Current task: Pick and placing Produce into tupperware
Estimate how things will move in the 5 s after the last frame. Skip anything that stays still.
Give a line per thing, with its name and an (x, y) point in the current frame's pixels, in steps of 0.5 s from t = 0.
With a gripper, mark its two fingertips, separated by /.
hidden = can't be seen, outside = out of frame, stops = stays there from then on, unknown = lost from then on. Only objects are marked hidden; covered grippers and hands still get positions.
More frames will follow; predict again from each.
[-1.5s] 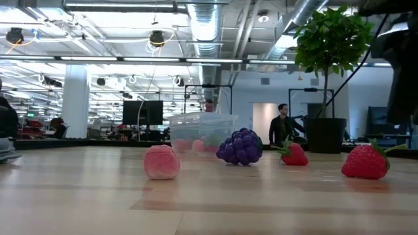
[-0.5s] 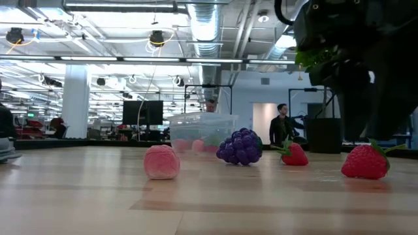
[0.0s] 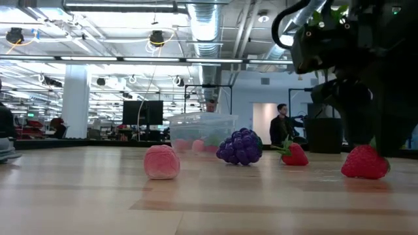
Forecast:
large red strawberry: (366, 161) (365, 161) (363, 161) (362, 161) (362, 161) (362, 161) (362, 161) (356, 152) (342, 130) (327, 108) (255, 38)
robot's right gripper: (384, 155)/(355, 157) (380, 171)/(352, 170) (375, 175)/(352, 174) (370, 175)/(351, 175) (368, 173)/(349, 173) (371, 173)/(350, 173) (371, 173)/(351, 173) (371, 173)/(351, 173) (380, 167)/(359, 170) (328, 105)/(318, 121) (247, 28)/(248, 51)

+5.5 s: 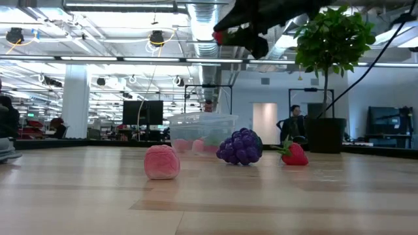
large red strawberry: (221, 37) (216, 63) (206, 99) (208, 131) (210, 143) stops
robot's right gripper: (215, 31)/(218, 44) (209, 58)/(214, 67) (198, 94)/(204, 102) (197, 95)/(204, 105) (204, 81)/(210, 93) (265, 77)/(266, 89) (283, 96)/(283, 103) (291, 112)/(291, 117) (300, 126)/(302, 130) (302, 138)/(306, 141) (301, 140)/(301, 143)

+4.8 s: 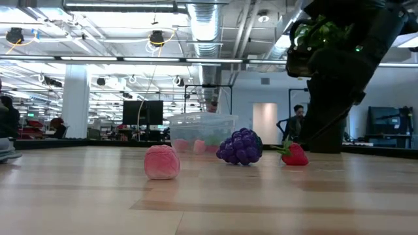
small red strawberry: (293, 154) (293, 154) (293, 154) (293, 154) (293, 154) (292, 154) (292, 154) (292, 154) (292, 154) (289, 139) (285, 121)
robot's right gripper: (300, 139)/(302, 142) (296, 139)/(296, 143) (297, 139)/(296, 143) (294, 156)/(293, 159) (291, 162)/(291, 164) (291, 163)/(291, 165) (291, 163)/(291, 165) (291, 164)/(291, 165) (291, 163)/(292, 165) (290, 160)/(291, 163) (285, 129)/(287, 135)

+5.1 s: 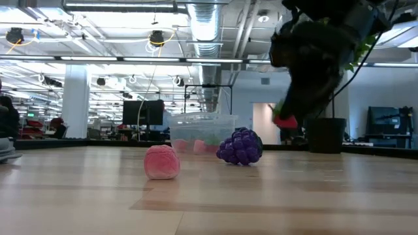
small red strawberry: (285, 117) (250, 66) (234, 46) (224, 56) (209, 75) (201, 93) (202, 106) (202, 108) (203, 121) (201, 141) (201, 142)
robot's right gripper: (280, 118)/(282, 126) (242, 60)/(246, 73) (225, 36)/(230, 48) (221, 51)/(227, 61) (202, 73)/(208, 82) (191, 94)/(198, 101) (195, 104)/(203, 111) (195, 104)/(203, 111) (197, 108)/(206, 116) (194, 106)/(204, 116) (211, 79)/(217, 90)

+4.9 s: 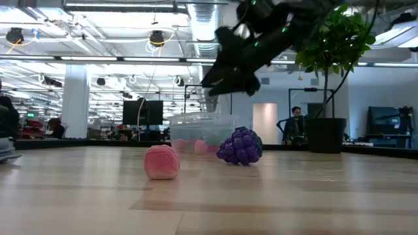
purple grape bunch: (240, 147) (240, 147) (240, 147) (240, 147) (240, 147) (236, 146) (221, 147) stops
robot's right gripper: (202, 84)/(209, 94) (244, 82)/(245, 94) (241, 106)/(243, 117) (240, 117)/(245, 126) (238, 117)/(243, 126) (243, 147)/(247, 152) (235, 149)/(240, 153) (247, 153)/(251, 159) (236, 131)/(231, 135) (232, 124)/(220, 125) (229, 122)/(213, 121)

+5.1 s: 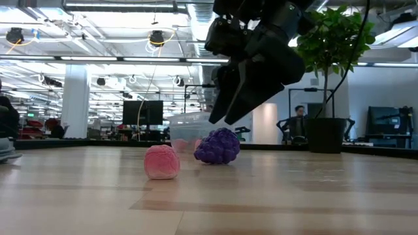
robot's right gripper: (228, 121)/(212, 121) (229, 118)/(210, 119) (213, 98)/(197, 103) (201, 119)/(189, 122) (219, 121)/(204, 129) (223, 127)/(207, 131) (223, 128)/(207, 132) (225, 148)/(211, 148) (224, 155)/(209, 156) (224, 155)/(212, 156) (226, 156)/(215, 157)

